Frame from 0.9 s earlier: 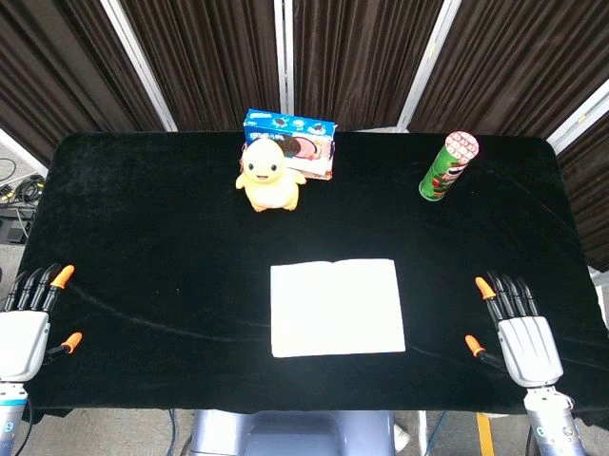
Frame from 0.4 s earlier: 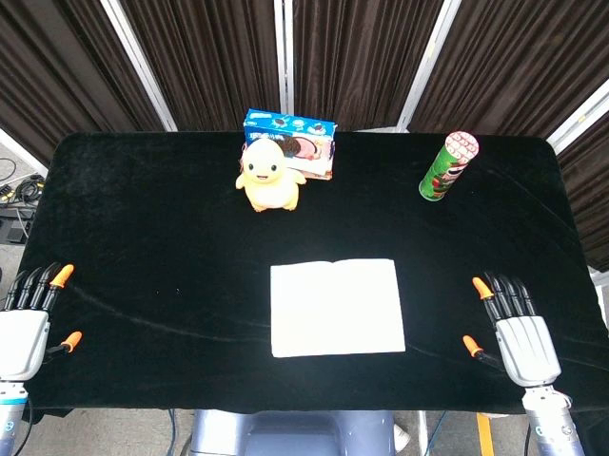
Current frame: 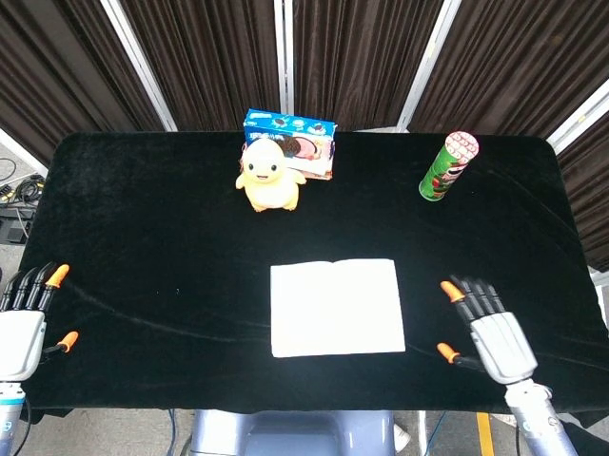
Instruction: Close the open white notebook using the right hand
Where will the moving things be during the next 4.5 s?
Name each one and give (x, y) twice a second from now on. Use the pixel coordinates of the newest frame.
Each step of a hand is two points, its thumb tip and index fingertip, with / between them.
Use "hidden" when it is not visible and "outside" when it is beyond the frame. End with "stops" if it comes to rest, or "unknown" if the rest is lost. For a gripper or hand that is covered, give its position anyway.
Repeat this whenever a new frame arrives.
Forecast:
white notebook: (336, 308) (336, 308) (336, 308) (336, 308) (336, 308) (336, 308) (343, 289) (362, 275) (380, 274) (384, 278)
left robot hand: (76, 333)/(68, 266) (76, 333)/(68, 266) (72, 332)/(62, 264) (70, 330)/(58, 263) (64, 329)/(50, 261) (63, 329)/(48, 261) (64, 329)/(49, 261) (65, 329)/(50, 261) (68, 330)/(54, 262) (72, 330)/(60, 263)
right robot hand: (439, 345)/(442, 283) (375, 379)/(361, 314) (340, 379)/(329, 317) (327, 366)/(319, 305) (321, 358)/(316, 300) (319, 357)/(316, 300) (325, 335)/(329, 285) (342, 314)/(352, 271) (386, 303)/(405, 258) (409, 303)/(432, 255)

